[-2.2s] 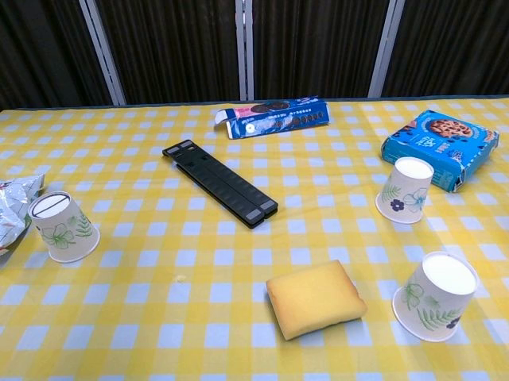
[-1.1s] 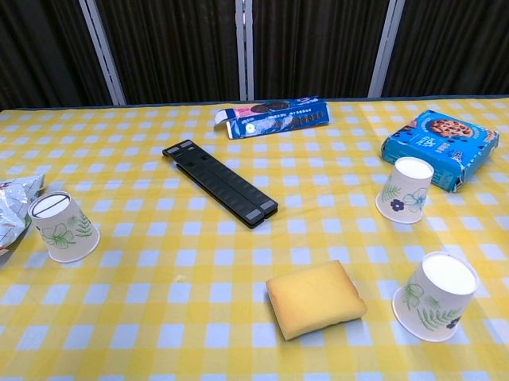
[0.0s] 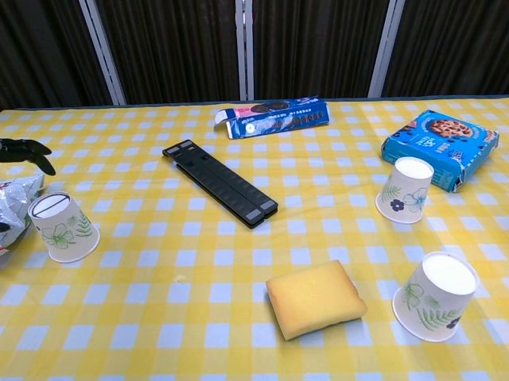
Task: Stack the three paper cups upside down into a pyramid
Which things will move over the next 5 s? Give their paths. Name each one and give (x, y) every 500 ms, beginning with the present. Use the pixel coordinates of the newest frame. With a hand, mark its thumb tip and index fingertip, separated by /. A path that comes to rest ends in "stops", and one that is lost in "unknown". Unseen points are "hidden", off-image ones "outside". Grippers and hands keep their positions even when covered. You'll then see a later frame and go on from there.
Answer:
paper cup with black line on base: (65, 227) (66, 226) (85, 212) (157, 193) (223, 208) (242, 228) (246, 236) stops
left robot hand: (9, 227)/(53, 174) (37, 224)/(72, 187) (61, 210)/(93, 181) (134, 190)/(165, 159) (206, 206)/(234, 174) (220, 225)/(256, 170) (174, 208)/(213, 127) outside outside outside outside

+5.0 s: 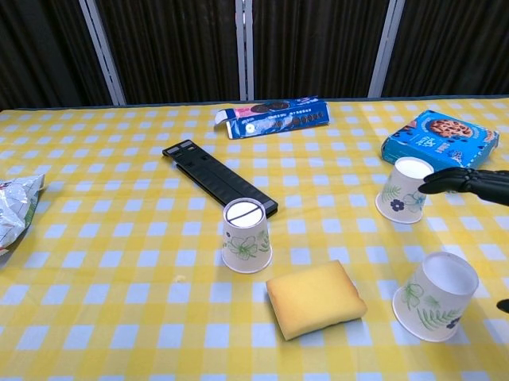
paper cup with black line on base: (246, 236) (246, 236) (246, 236) (246, 236) (246, 236) (246, 236) (246, 236) (246, 236) (244, 236) (235, 235) (234, 235)
paper cup with green fern print: (434, 297) (434, 297) (434, 297) (435, 296) (431, 291) (404, 264) (368, 219) (318, 228) (300, 228) (289, 232) (288, 231)
right robot hand: (498, 305)/(420, 189) (469, 316)/(401, 219) (458, 313)/(404, 246) (463, 305)/(416, 254) (465, 294)/(420, 249) (436, 265)/(397, 222) (397, 219)/(365, 178) (344, 227)/(318, 189) (322, 228)/(300, 190) (310, 233)/(288, 195) (326, 229)/(298, 177)

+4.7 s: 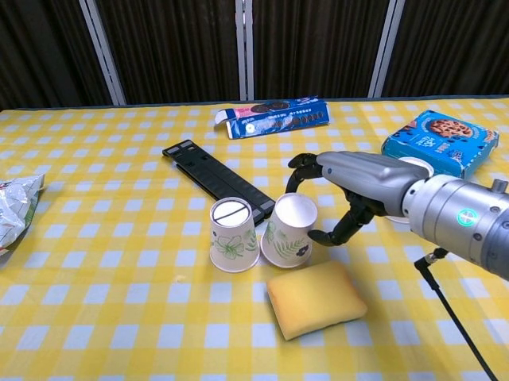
paper cup with blue flower print: (405, 190) (405, 190) (405, 190) (405, 190) (400, 190) (370, 168) (309, 137) (256, 170) (257, 181) (262, 186) (264, 189)
right robot hand: (309, 234)/(287, 194) (336, 225)/(305, 165) (393, 198)/(366, 143) (423, 191)/(401, 150) (419, 186)/(404, 158) (393, 163)/(377, 133) (339, 129)/(319, 91) (282, 162)/(262, 124) (279, 175)/(258, 137) (283, 181)/(262, 144) (287, 182)/(254, 113)

